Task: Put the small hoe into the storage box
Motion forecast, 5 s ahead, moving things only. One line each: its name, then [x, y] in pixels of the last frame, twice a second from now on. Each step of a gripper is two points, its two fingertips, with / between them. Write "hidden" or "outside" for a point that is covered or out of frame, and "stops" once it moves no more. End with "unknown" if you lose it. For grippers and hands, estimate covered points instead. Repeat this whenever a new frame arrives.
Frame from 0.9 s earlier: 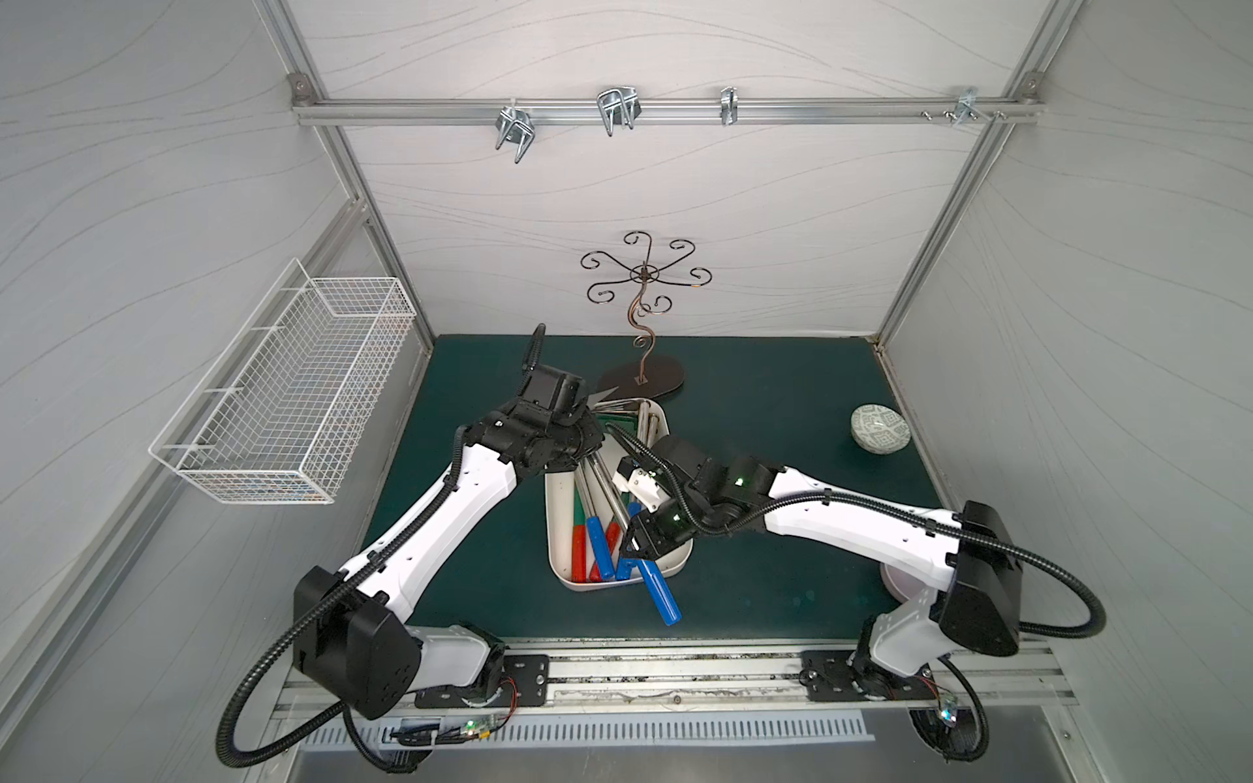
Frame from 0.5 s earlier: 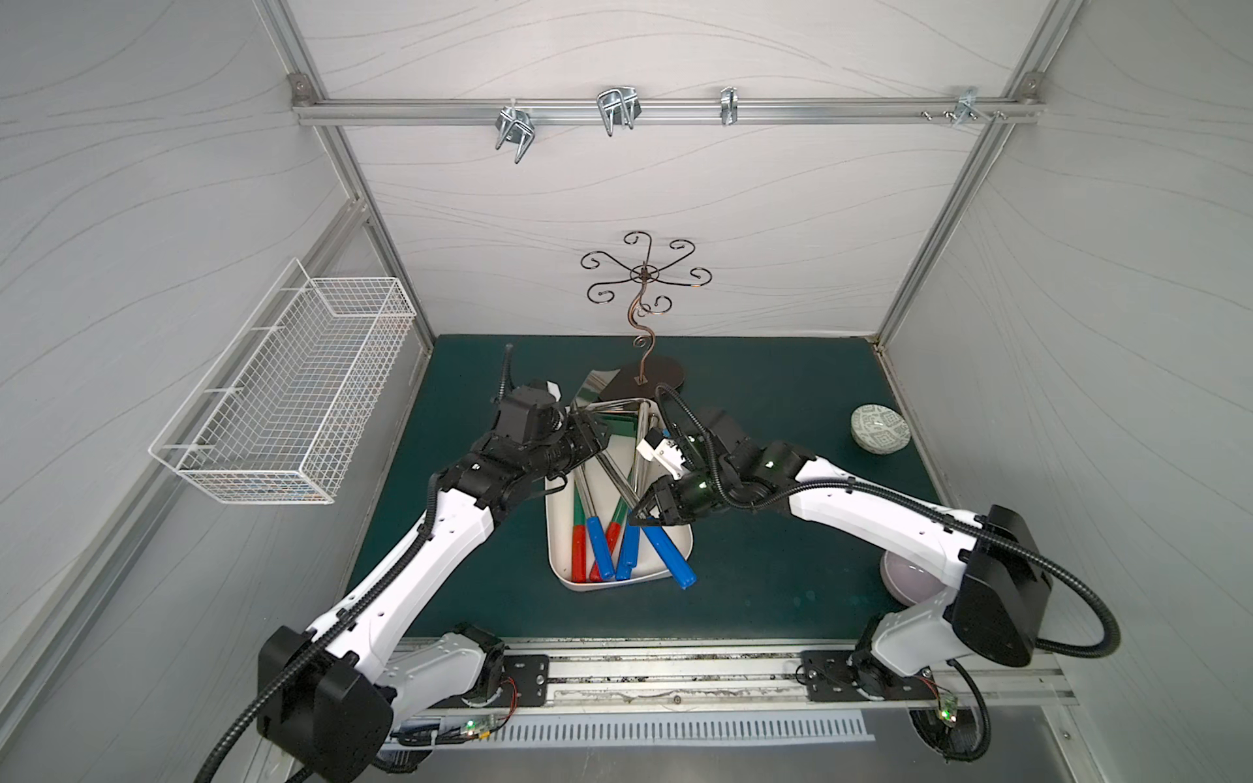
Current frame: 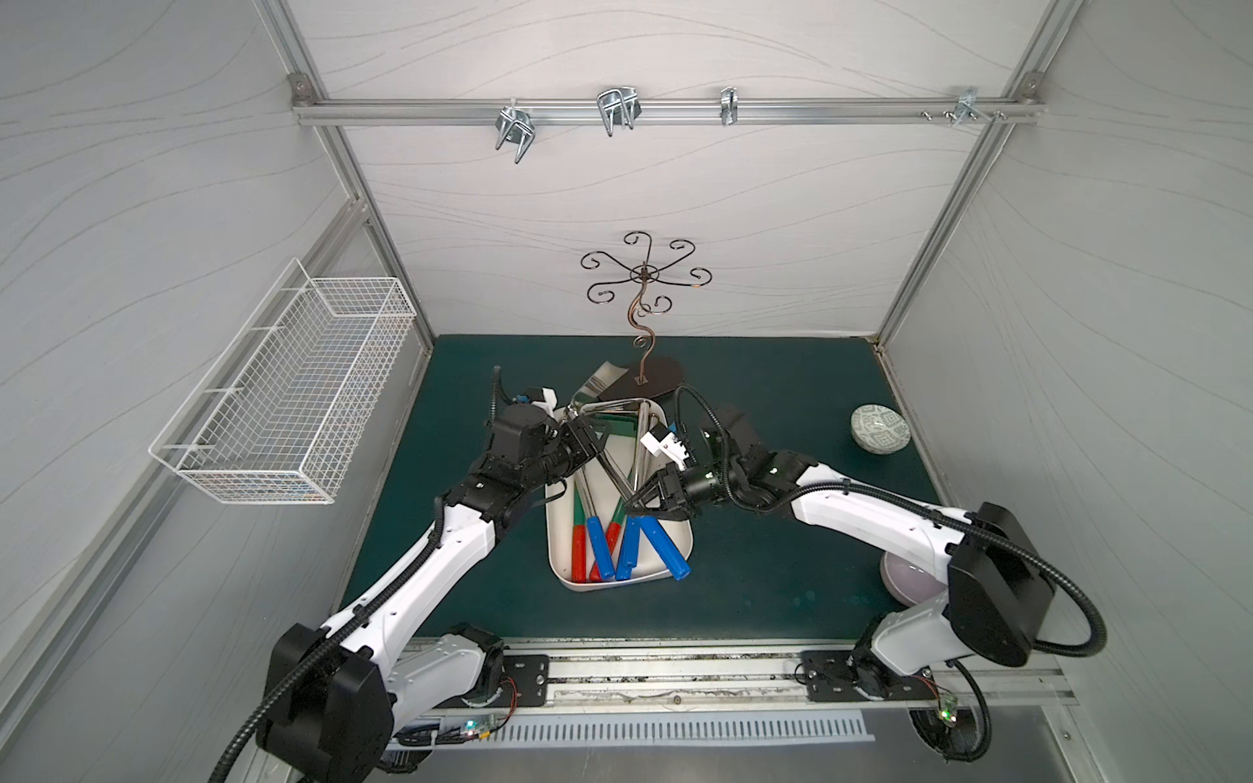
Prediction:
small hoe with blue handle: [621, 476] [619, 472] [619, 468] [616, 469] [601, 470] [583, 470] [576, 485] [578, 485] [578, 476] stops
left gripper: [585, 448]/[595, 431] [582, 442]/[589, 427] [582, 441]/[589, 425] [585, 439]/[592, 423] [571, 430]/[581, 416] [554, 419]/[565, 407] [544, 435]/[558, 421] [544, 437]/[558, 423] [546, 429]/[560, 415] stops
right gripper: [626, 511]/[638, 499] [626, 505]/[638, 493] [623, 502]/[635, 490] [618, 503]/[630, 491] [647, 480]/[654, 469] [685, 450]/[687, 442] [695, 466]/[695, 458] [695, 472]/[697, 464] [695, 472]/[697, 464] [694, 473]/[696, 465] [690, 486]/[692, 478]

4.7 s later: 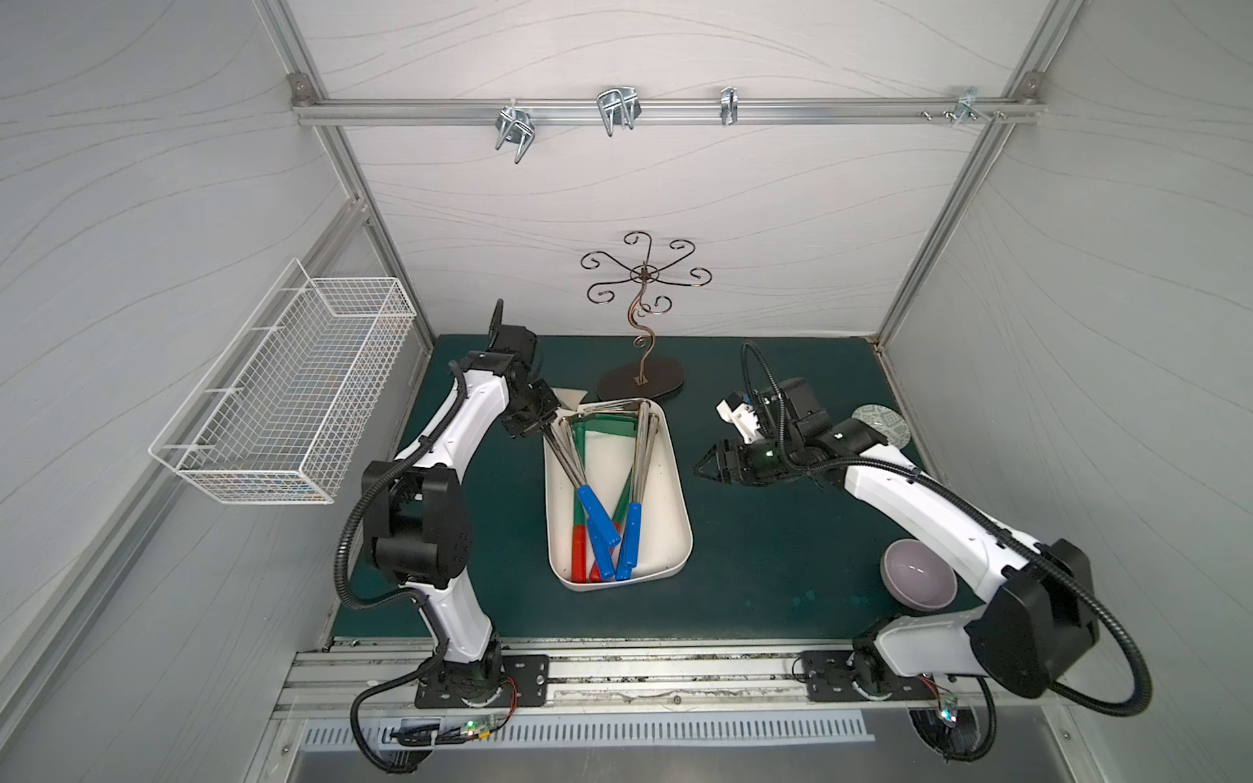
left gripper: [546, 425]/[560, 411] [555, 430]/[568, 417] [563, 436]/[575, 424] [571, 441]/[583, 429] [578, 442]/[589, 431] [558, 413]/[570, 399] [539, 454]/[545, 438] [521, 495]/[521, 478] [525, 491]/[525, 473] [530, 486]/[530, 469] [533, 482]/[533, 464]
right gripper: [693, 474]/[695, 466] [687, 494]/[689, 485] [682, 514]/[684, 505] [676, 530]/[678, 521] [671, 530]/[673, 521] [687, 487]/[689, 478] [728, 475]/[730, 460] [769, 462]/[771, 442] [779, 465]/[781, 445] [789, 468]/[791, 448] [795, 469]/[796, 449]

